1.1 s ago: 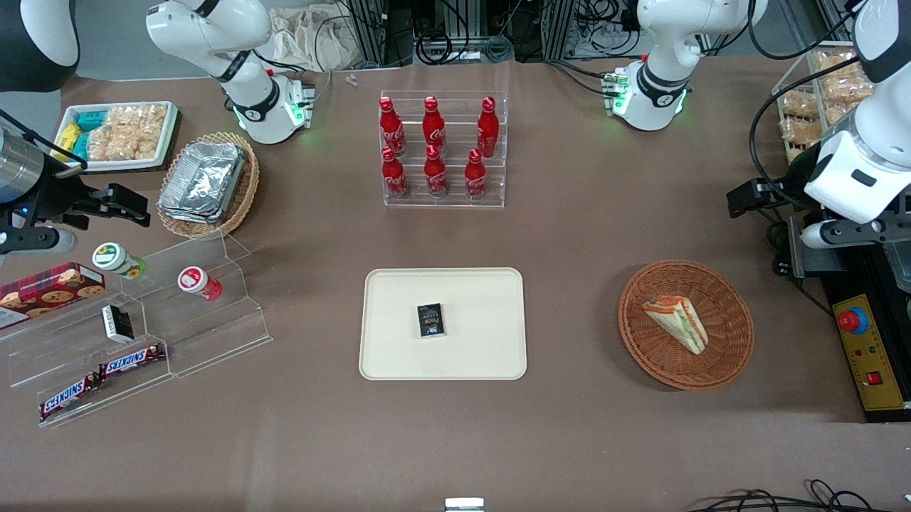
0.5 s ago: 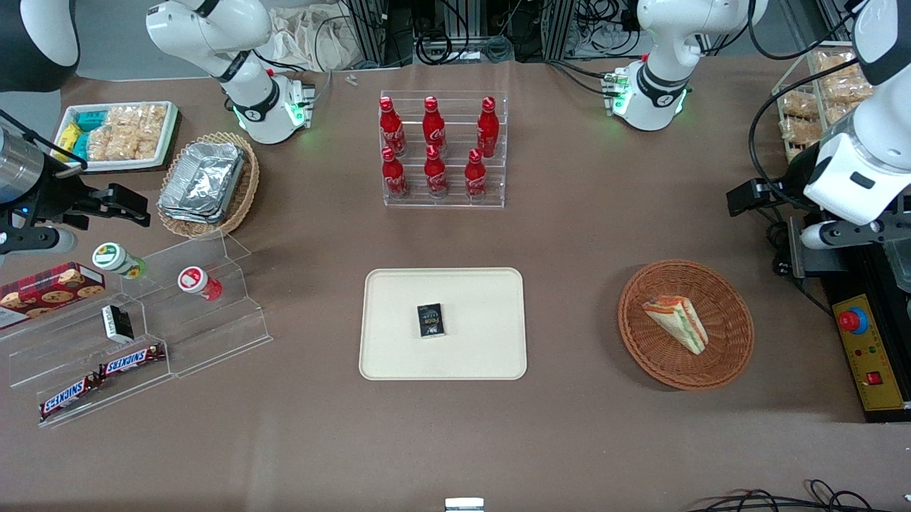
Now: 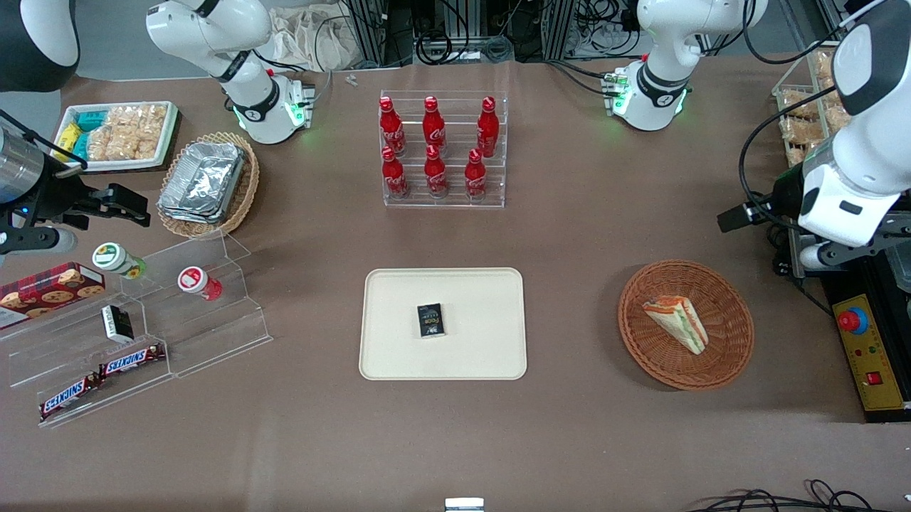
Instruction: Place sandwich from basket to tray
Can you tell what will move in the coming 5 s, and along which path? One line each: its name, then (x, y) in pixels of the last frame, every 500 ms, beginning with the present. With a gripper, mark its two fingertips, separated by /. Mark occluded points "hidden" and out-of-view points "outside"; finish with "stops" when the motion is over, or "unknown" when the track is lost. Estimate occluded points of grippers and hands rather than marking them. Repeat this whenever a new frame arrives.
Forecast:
triangular wrapped sandwich: (678, 323) (678, 323) (678, 323) (678, 323) (678, 323) (678, 323) (667, 319) (654, 313) (591, 301) (530, 303) (514, 321)
gripper: (725, 236)/(774, 219) (714, 266)/(751, 242) (693, 295)/(722, 271) (675, 315)/(701, 292) (669, 321)/(696, 297) (666, 323)/(686, 306) (673, 322)/(679, 316) (669, 309)/(676, 305) (579, 285)/(587, 283) (518, 285)/(526, 284) (506, 308)/(513, 308)

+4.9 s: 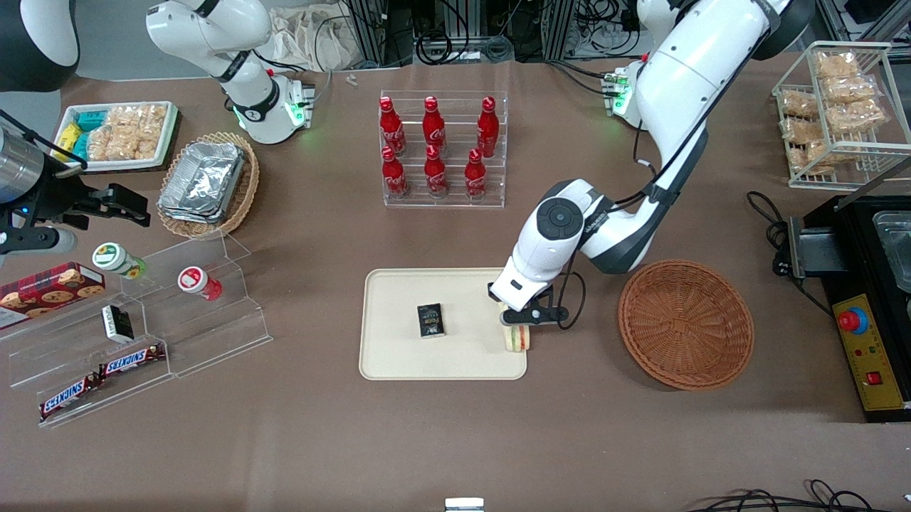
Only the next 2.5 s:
gripper: (507, 308)/(514, 308) (501, 306)/(508, 306) (490, 309)/(516, 306) (501, 327)/(539, 316) (555, 337)/(593, 318) (583, 298)/(627, 285)

